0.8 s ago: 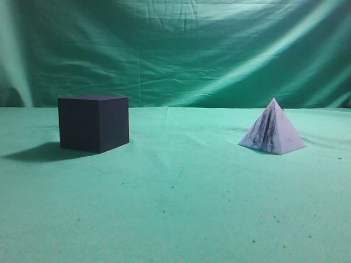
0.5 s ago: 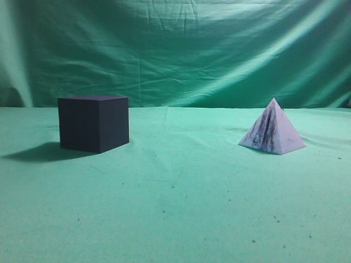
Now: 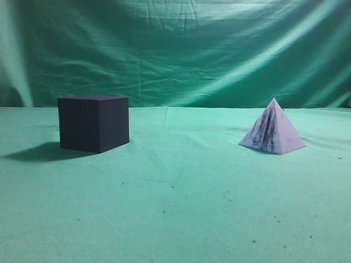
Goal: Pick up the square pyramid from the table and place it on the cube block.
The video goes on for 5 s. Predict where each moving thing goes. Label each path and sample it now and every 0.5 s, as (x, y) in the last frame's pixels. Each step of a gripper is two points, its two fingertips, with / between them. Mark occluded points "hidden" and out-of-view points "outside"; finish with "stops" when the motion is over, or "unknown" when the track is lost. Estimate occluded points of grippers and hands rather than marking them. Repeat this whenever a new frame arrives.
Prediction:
pale purple square pyramid: (273, 130) (273, 130) (273, 130) (273, 130) (273, 130) (273, 130) (278, 130) (280, 119) (216, 19) (100, 30) (93, 59)
black robot gripper: outside outside outside outside (251, 80)/(299, 82) (248, 136)/(295, 124) (260, 142)/(299, 129) (267, 135)/(301, 123) (203, 32)/(238, 23) (81, 43)/(120, 33) (76, 73)/(114, 64)

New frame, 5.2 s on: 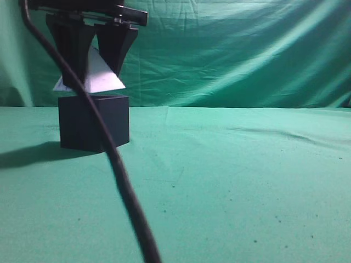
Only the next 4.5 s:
pale purple square pyramid: (89, 72) (95, 76) (97, 79) stops
black robot gripper: (73, 87)/(111, 78) (67, 85)/(115, 80) (57, 82)/(116, 81) outside outside outside outside outside outside outside

